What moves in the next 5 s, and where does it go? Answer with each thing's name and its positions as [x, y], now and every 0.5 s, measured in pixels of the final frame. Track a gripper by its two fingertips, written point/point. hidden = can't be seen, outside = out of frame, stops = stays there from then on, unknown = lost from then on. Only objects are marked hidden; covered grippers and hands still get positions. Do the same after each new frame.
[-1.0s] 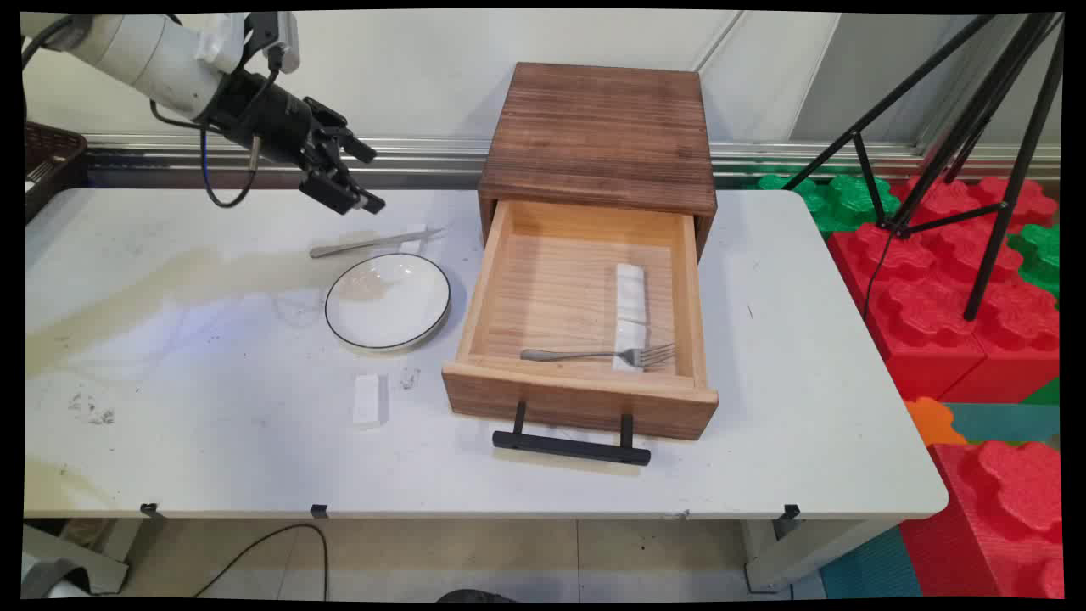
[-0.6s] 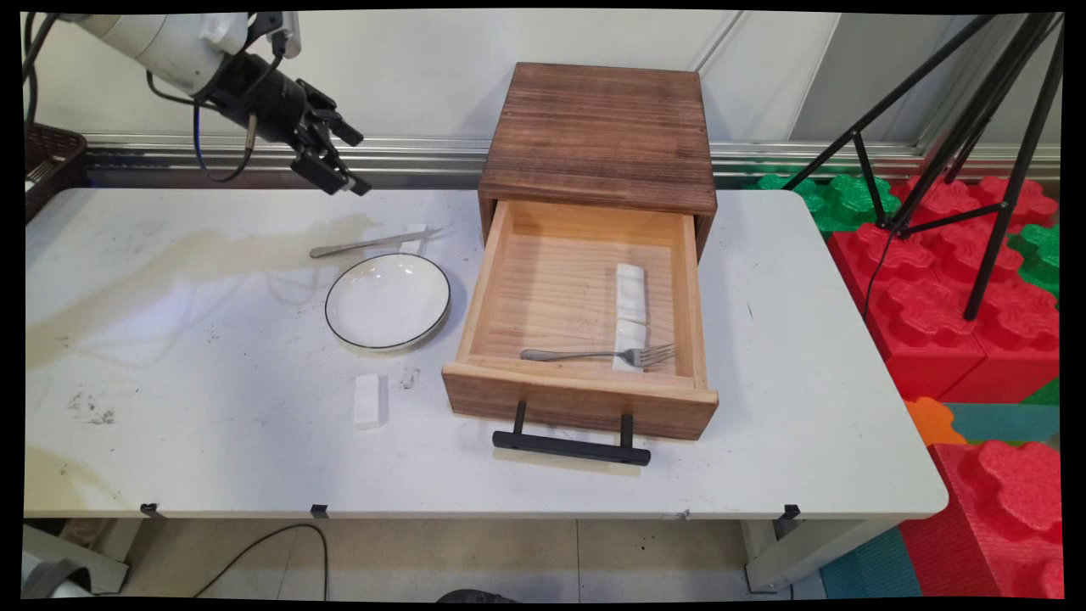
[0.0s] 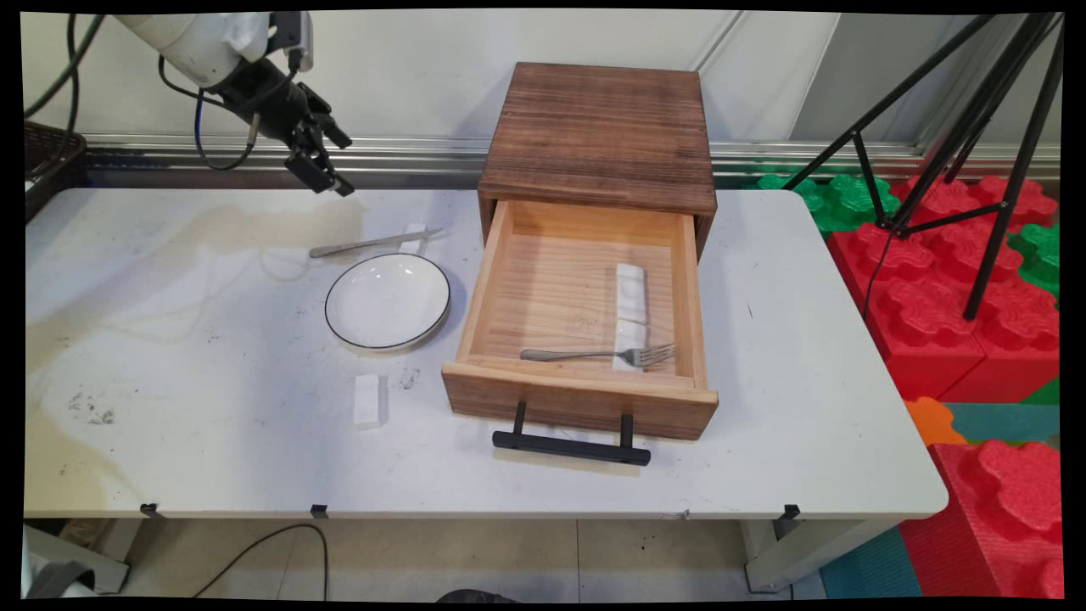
silver table knife: [375, 243] [375, 243] [375, 243] [375, 243] [375, 243] [375, 243] [376, 241] [366, 235] [350, 207] [344, 163] [353, 121]
black robot gripper: [350, 192]/[346, 143] [341, 217]/[344, 171] [361, 234]/[370, 192] [374, 243]/[383, 201] [381, 249]/[390, 207] [386, 252]/[395, 218] [387, 249]/[392, 233] [377, 241]/[381, 231] [363, 211]/[368, 202] [356, 166]/[360, 157] [365, 126]/[370, 116]

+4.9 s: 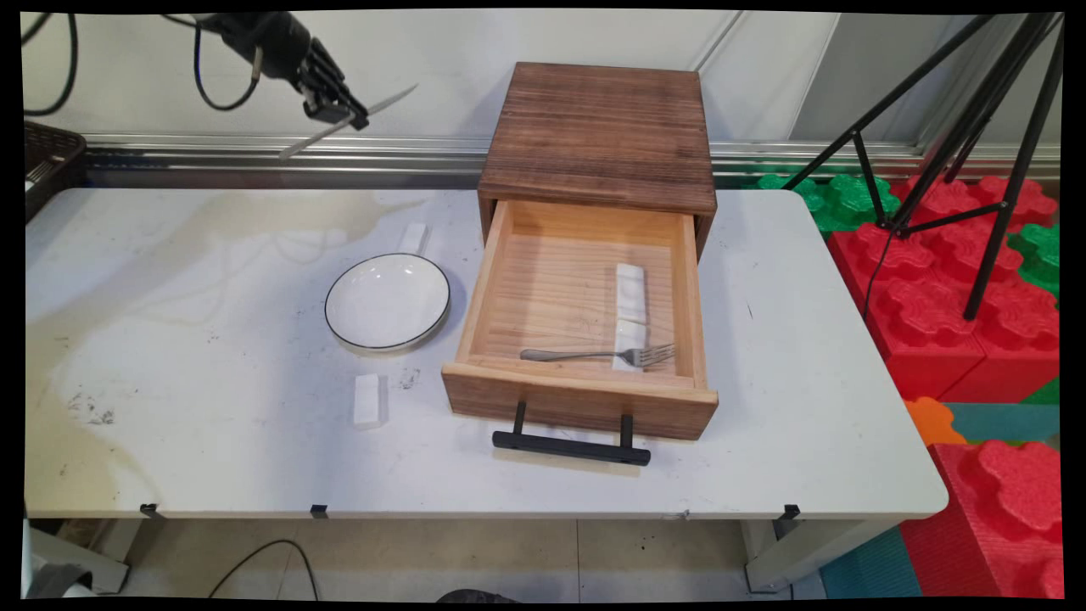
silver table knife: [348, 120] [390, 123] [432, 126] [482, 133] [541, 156] [565, 183] [575, 214] [579, 239] [582, 262] [586, 272] [588, 287]
black robot gripper: [360, 126]/[365, 115] [401, 129]/[406, 119] [442, 133]/[447, 122] [491, 141]/[498, 130] [550, 165]/[557, 153] [575, 192]/[582, 180] [582, 221]/[589, 211] [586, 246]/[592, 236] [588, 270]/[595, 258] [593, 281]/[600, 269] [596, 291]/[602, 272]

